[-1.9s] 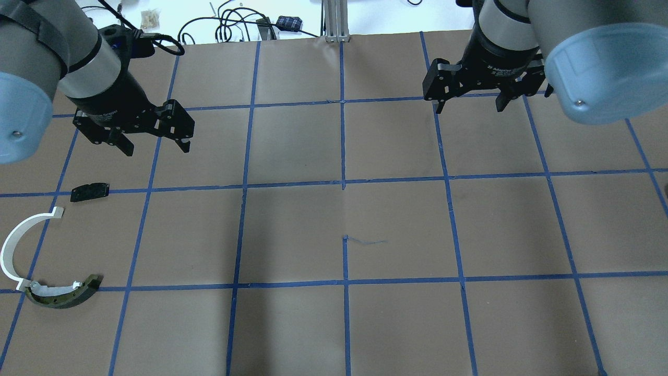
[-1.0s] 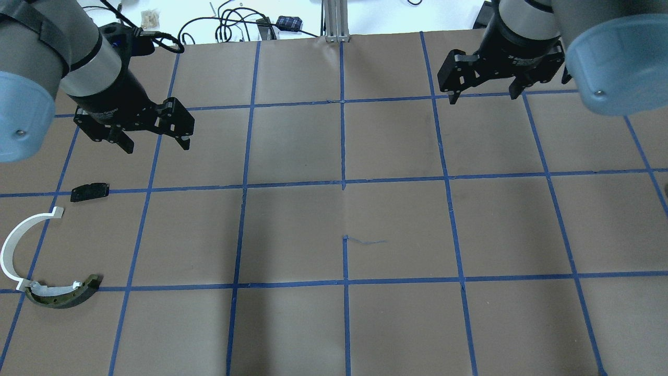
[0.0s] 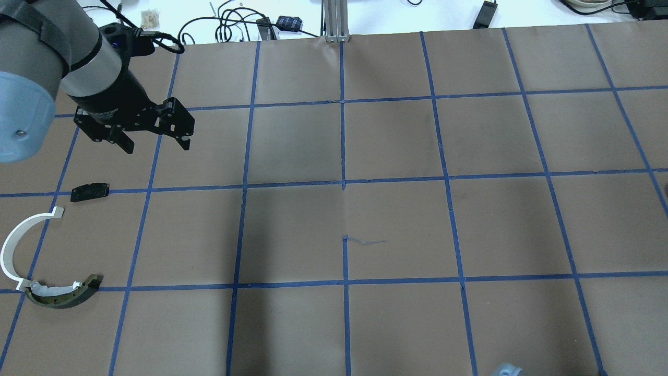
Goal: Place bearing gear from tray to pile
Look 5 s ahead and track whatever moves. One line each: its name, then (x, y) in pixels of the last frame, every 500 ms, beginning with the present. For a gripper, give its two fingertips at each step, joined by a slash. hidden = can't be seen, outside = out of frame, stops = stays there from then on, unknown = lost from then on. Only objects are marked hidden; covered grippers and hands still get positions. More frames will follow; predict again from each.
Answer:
robot's right gripper: outside outside outside outside outside outside outside outside outside (656, 150)/(667, 144) (537, 146)/(550, 143)

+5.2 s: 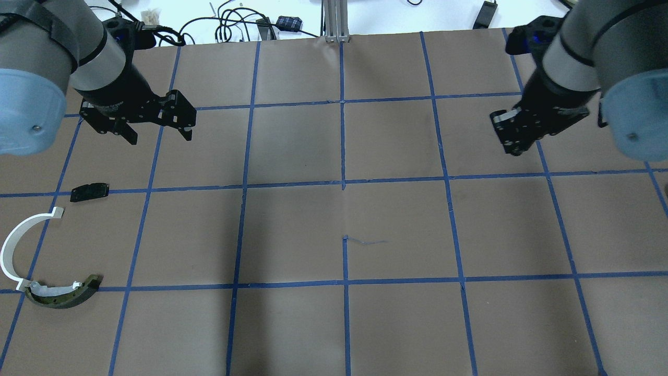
small black bearing gear: (509, 144) (448, 163) (363, 188) (345, 199) (340, 202) (333, 203) stops
robot's left gripper: (133, 136)/(184, 133) (134, 133)/(185, 130) (134, 135)/(185, 133) (133, 136)/(184, 133) (152, 148)/(200, 145) (217, 162)/(260, 159) (276, 171)/(315, 171) (304, 188)/(341, 191) (306, 196)/(342, 201) (309, 200)/(339, 203) (320, 203)/(329, 204)
robot's right gripper: (487, 150)/(500, 148) (369, 172)/(380, 171) (345, 192)/(355, 192) (343, 188)/(359, 187) (362, 164)/(399, 160) (474, 152)/(518, 140) (572, 159)/(612, 138) outside outside outside outside

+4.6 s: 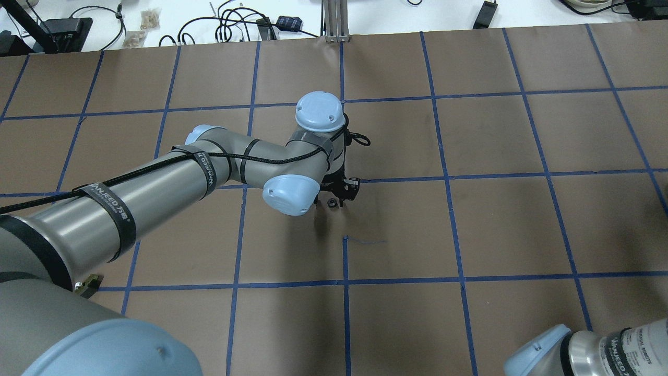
small black bearing gear: (332, 203) (330, 200) (270, 183) (203, 164) (117, 175) (67, 205) (65, 219) (68, 223) (66, 227) (67, 231) (69, 234)
small black bearing gear: hidden hidden hidden hidden hidden hidden (595, 174) (548, 171) (456, 163) (390, 173) (341, 186)
robot's left gripper: (311, 200)/(337, 204) (320, 201)/(329, 202) (290, 179)/(300, 179) (195, 159)/(205, 160) (102, 173)/(112, 175) (46, 205)/(55, 207) (48, 218)/(57, 220) (52, 224)/(60, 225) (50, 227)/(58, 228) (50, 229)/(60, 230) (38, 225)/(67, 228)
robot's right gripper: outside outside outside outside outside outside (621, 179)/(631, 175) (528, 171)/(540, 168) (424, 163)/(436, 163) (346, 180)/(356, 182) (338, 184)/(349, 186)

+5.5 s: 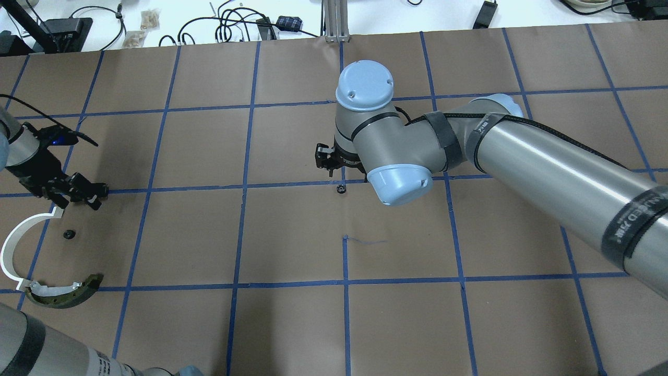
small black bearing gear: (341, 189) (341, 189) (341, 189) (341, 189) (341, 189) (341, 189) (341, 189) (322, 182) (278, 168) (234, 153) (149, 177)
robot's left gripper: (75, 188)/(108, 190) (161, 157)/(198, 160) (249, 161)/(287, 161) (299, 176)/(337, 175) (316, 189)/(353, 189) (318, 192)/(354, 192) (324, 192)/(349, 193) (332, 190)/(342, 190) (300, 170)/(309, 170) (197, 154)/(206, 155) (102, 172)/(111, 174)
robot's right gripper: (339, 170)/(375, 175) (422, 147)/(472, 153) (464, 132)/(524, 138) (454, 110)/(513, 113) (451, 121)/(508, 120) (453, 122)/(509, 121) (451, 121)/(505, 119) (447, 112)/(499, 111) stops

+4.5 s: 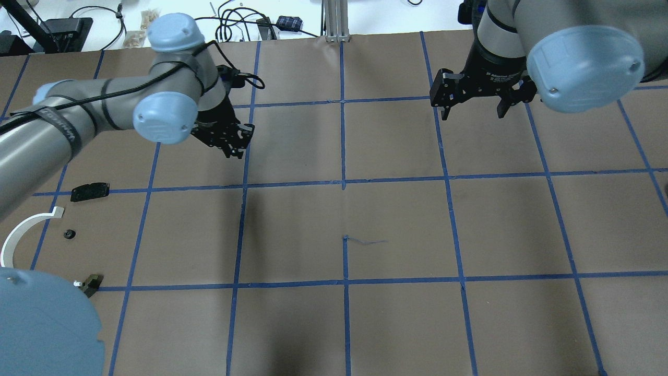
small black bearing gear: (234, 153) (148, 177) (70, 201) (77, 217) (76, 226) (74, 233) (75, 236) stops
robot's left gripper: (195, 154)/(205, 155) (101, 172)/(110, 174) (56, 200)/(65, 202) (64, 215)/(73, 216) (60, 227)/(69, 228) (58, 234)/(66, 235) (58, 238)/(67, 239) (53, 237)/(70, 239) (42, 218)/(74, 220) (77, 152)/(115, 157) (111, 121)/(159, 128)

